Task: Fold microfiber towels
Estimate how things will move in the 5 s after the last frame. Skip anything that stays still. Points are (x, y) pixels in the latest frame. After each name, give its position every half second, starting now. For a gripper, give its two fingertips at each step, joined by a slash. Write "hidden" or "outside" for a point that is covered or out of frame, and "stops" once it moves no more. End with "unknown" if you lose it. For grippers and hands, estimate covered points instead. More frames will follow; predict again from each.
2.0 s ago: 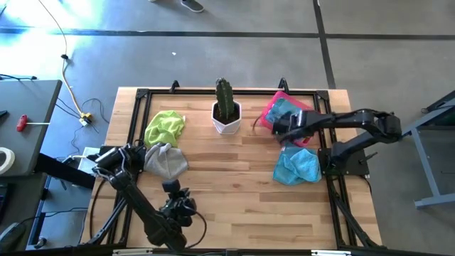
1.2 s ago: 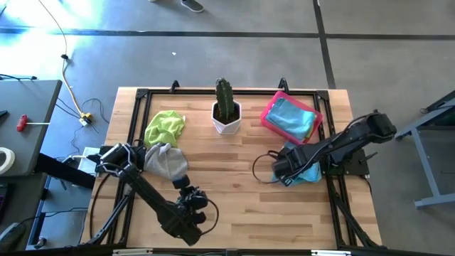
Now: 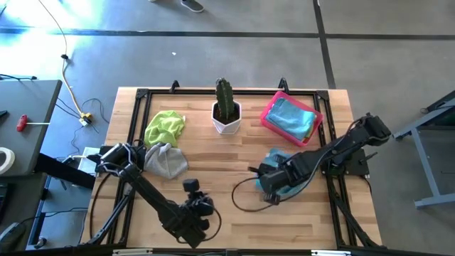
blue microfiber towel: (281, 173) (267, 178) (266, 182) (265, 184) (263, 188) (261, 192) (260, 193) (260, 193) (257, 192) (248, 188) (237, 185)
robot's left gripper: (207, 192)/(208, 195) (245, 206)/(245, 209) (258, 203)/(256, 212) (257, 202)/(255, 211) (254, 210)/(253, 211) (248, 213)/(248, 213) (239, 211)/(239, 211) (239, 212)/(239, 212) (236, 215)/(236, 215) (229, 208)/(229, 208) (215, 182)/(215, 182)
robot's right gripper: (266, 182)/(266, 182) (264, 198)/(264, 198) (260, 206)/(260, 206) (261, 211)/(261, 211) (260, 212)/(260, 212) (264, 221)/(263, 215) (268, 230)/(266, 224) (269, 233)/(268, 227) (272, 226)/(271, 223) (274, 216)/(274, 216) (265, 181)/(265, 181)

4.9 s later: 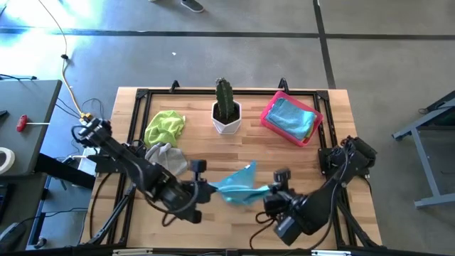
blue microfiber towel: (240, 186) (226, 180) (220, 168) (225, 146) (231, 124) (229, 145) (227, 165) (226, 177) (227, 175) stops
robot's left gripper: (217, 189)/(217, 189) (206, 148)/(206, 148) (204, 186)/(204, 186) (203, 148)/(203, 148) (202, 137)/(202, 137) (207, 194)/(207, 194) (210, 226)/(210, 226) (206, 190)/(206, 190) (202, 169)/(202, 169) (201, 158)/(201, 158) (200, 158)/(200, 158)
robot's right gripper: (270, 186)/(270, 186) (254, 147)/(254, 147) (260, 174)/(260, 174) (253, 131)/(253, 131) (255, 107)/(255, 107) (267, 191)/(267, 191) (264, 209)/(264, 209) (252, 176)/(252, 176) (249, 161)/(249, 161) (246, 152)/(246, 152) (246, 152)/(245, 147)

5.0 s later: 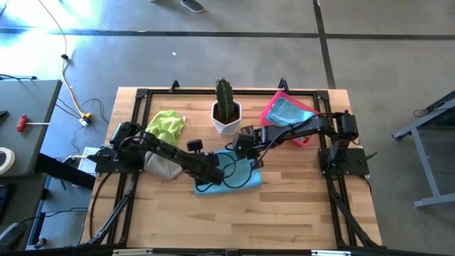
robot's left gripper: (200, 158)/(200, 158) (198, 152)/(199, 156) (182, 138)/(183, 143) (195, 152)/(196, 157) (201, 166)/(201, 171) (204, 173)/(204, 178) (202, 182)/(202, 186) (203, 184)/(203, 186) stops
robot's right gripper: (246, 152)/(245, 147) (258, 162)/(256, 157) (263, 166)/(263, 160) (263, 175)/(264, 170) (265, 174)/(267, 169) (262, 166)/(265, 162) (255, 163)/(261, 159) (250, 166)/(256, 162) (246, 171)/(251, 168) (248, 171)/(248, 170) (252, 170)/(252, 170)

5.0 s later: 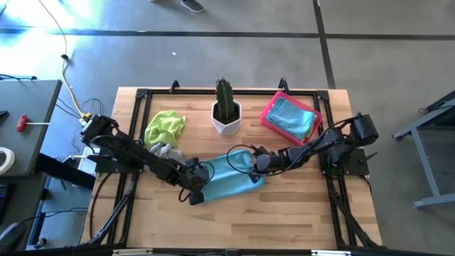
blue microfiber towel: (230, 175) (238, 173) (254, 170) (254, 170) (246, 171) (244, 171) stops
robot's left gripper: (206, 183)/(206, 184) (201, 173)/(201, 178) (193, 165)/(196, 170) (201, 168)/(204, 173) (204, 166)/(207, 172) (204, 169)/(206, 174) (204, 169)/(206, 174) (204, 170)/(206, 175) (204, 168)/(206, 173) (219, 160)/(221, 166) (227, 160)/(228, 166)
robot's right gripper: (252, 170)/(252, 170) (259, 169)/(259, 169) (276, 160)/(276, 160) (269, 158)/(269, 158) (243, 166)/(243, 166) (233, 171)/(235, 169) (241, 157)/(243, 153) (243, 168)/(245, 163) (250, 198)/(250, 193) (261, 191)/(261, 187) (255, 188)/(257, 185)

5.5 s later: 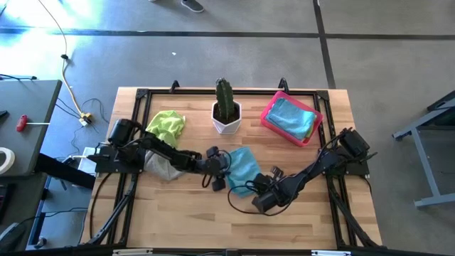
blue microfiber towel: (242, 171) (243, 173) (245, 176) (244, 178) (241, 181) stops
robot's left gripper: (227, 170)/(228, 175) (229, 188)/(231, 194) (236, 177)/(237, 183) (229, 171)/(229, 176) (225, 181)/(228, 187) (226, 183)/(229, 188) (227, 183)/(230, 188) (228, 182)/(231, 186) (231, 181)/(233, 186) (237, 179)/(239, 185) (237, 177)/(239, 183)
robot's right gripper: (258, 185)/(260, 182) (264, 168)/(265, 165) (266, 172)/(267, 169) (269, 185)/(271, 182) (267, 181)/(272, 176) (268, 176)/(274, 169) (270, 166)/(275, 158) (264, 171)/(269, 167) (259, 172)/(264, 169) (255, 174)/(260, 171) (248, 178)/(254, 174)

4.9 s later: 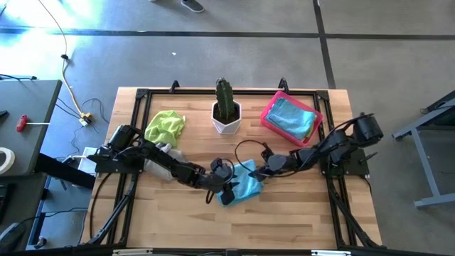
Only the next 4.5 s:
blue microfiber towel: (238, 183) (238, 183) (241, 176) (251, 160) (265, 143) (279, 127) (288, 117) (290, 116) stops
robot's left gripper: (237, 178)/(239, 183) (235, 178)/(237, 184) (230, 181)/(232, 187) (223, 176)/(225, 182) (222, 175)/(224, 181) (219, 174)/(221, 181) (215, 174)/(217, 180) (215, 174)/(217, 181) (206, 158)/(209, 163) (177, 156)/(181, 161)
robot's right gripper: (250, 176)/(256, 174) (251, 176)/(253, 174) (253, 170)/(253, 170) (255, 142)/(255, 142) (267, 99)/(267, 99) (294, 100)/(294, 100) (305, 112)/(305, 112) (302, 114)/(308, 112) (300, 123)/(307, 118) (271, 145)/(275, 138)

